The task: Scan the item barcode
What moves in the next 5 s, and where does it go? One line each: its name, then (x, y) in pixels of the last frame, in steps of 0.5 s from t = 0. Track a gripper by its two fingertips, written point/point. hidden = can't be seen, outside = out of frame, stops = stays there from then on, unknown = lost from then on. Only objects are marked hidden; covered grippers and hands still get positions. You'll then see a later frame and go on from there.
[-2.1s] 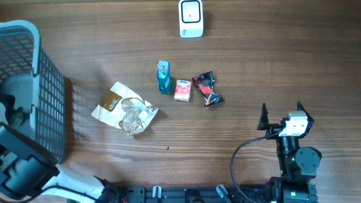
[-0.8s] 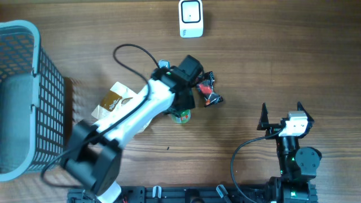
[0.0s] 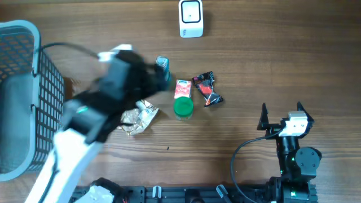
robot's left gripper: (136, 85)/(165, 72) (90, 96)/(112, 74) stops
robot's right gripper: (264, 104)/(297, 102) (249, 108)/(278, 99) (234, 92)/(248, 75) (236, 63)/(232, 57) (201, 78)/(226, 67) (203, 99)/(216, 90) (210, 77)/(212, 77) (220, 89)/(232, 95) (197, 55)/(215, 59) (157, 64)/(183, 59) (148, 70)/(175, 67)

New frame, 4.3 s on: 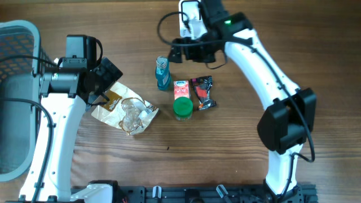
blue bottle: (163, 74) (163, 74) (164, 74) (167, 70) (179, 48) (185, 22) (185, 3) (211, 5) (274, 3) hidden hidden
robot's right gripper: (169, 59)/(192, 59) (146, 67)/(174, 60) (148, 69)/(171, 68) (158, 64)/(169, 64) (172, 54)/(182, 55) outside/(196, 2) outside outside outside (351, 44)/(360, 51) outside

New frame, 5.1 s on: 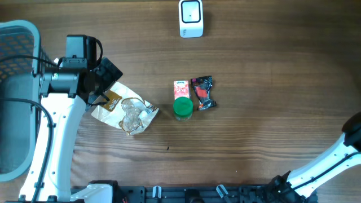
black and red snack packet: (203, 92) (203, 92) (203, 92) (203, 92) (203, 92) (204, 93) (204, 94) (208, 94) (217, 96) (226, 98) (233, 100)
robot's right gripper: outside outside outside (275, 22)/(294, 36) (194, 72)/(213, 72) (205, 97)/(218, 98) (200, 98)/(210, 95) (205, 97)/(209, 96) (217, 86)/(217, 86) (234, 98)/(245, 101) (223, 105)/(240, 100)

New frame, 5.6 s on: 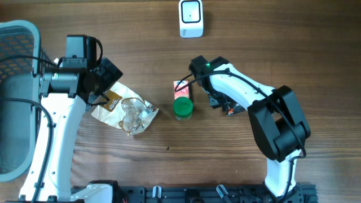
black and red snack packet: (233, 100) (230, 100) (214, 99) (211, 98) (225, 99) (239, 100) (243, 106) (250, 108) (252, 108) (252, 108) (252, 112)
robot's right gripper: (225, 103)/(240, 99) (227, 97)/(230, 96) (210, 90)/(210, 90) (206, 93)/(223, 95) (212, 100)/(214, 101) (245, 104)/(246, 103) (244, 109)/(248, 108) (237, 93)/(257, 91) (287, 69)/(322, 85) (257, 85)/(290, 87) (232, 118)/(255, 123)

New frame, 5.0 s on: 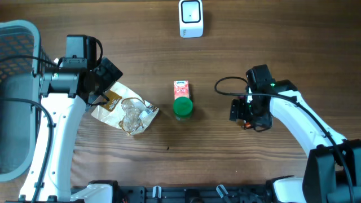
black and red snack packet: (252, 112) (253, 114) (251, 113) (248, 111) (218, 110) (205, 109) (203, 109) (226, 89) (230, 84) (235, 87) (233, 78)
robot's right gripper: (232, 118)/(255, 123) (236, 105)/(261, 111) (234, 102)/(257, 102) (241, 109)/(250, 109) (215, 107)/(218, 109) (216, 96)/(229, 101) (211, 101)/(211, 101) (240, 77)/(257, 80) (219, 73)/(235, 83) (231, 87)/(240, 92) (232, 85)/(239, 87)

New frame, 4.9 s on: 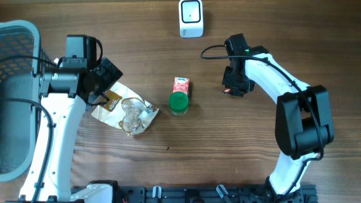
black and red snack packet: (235, 83) (225, 59) (204, 32) (204, 12) (291, 31) (345, 67) hidden hidden hidden hidden hidden
robot's right gripper: (232, 86)/(239, 87) (223, 64)/(230, 64) outside (187, 10)/(194, 9) (306, 23)/(314, 25) outside outside (252, 17)/(266, 24) (162, 91)/(188, 85) (167, 106)/(192, 98) (177, 104)/(199, 97)

